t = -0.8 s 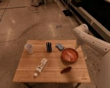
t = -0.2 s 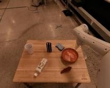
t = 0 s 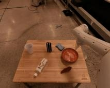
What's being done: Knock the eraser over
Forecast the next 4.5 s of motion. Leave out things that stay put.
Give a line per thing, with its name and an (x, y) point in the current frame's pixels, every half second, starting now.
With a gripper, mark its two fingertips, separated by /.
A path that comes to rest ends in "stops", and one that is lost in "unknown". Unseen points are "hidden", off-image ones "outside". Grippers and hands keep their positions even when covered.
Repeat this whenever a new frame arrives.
robot's right gripper: (87, 47)/(75, 49) (87, 47)/(75, 49) (87, 47)/(75, 49) (86, 47)/(75, 50) (81, 49)/(70, 51) (74, 49)/(63, 52) (68, 48)/(58, 51) (64, 47)/(54, 50) (60, 46)/(49, 49) (57, 43)/(47, 46)

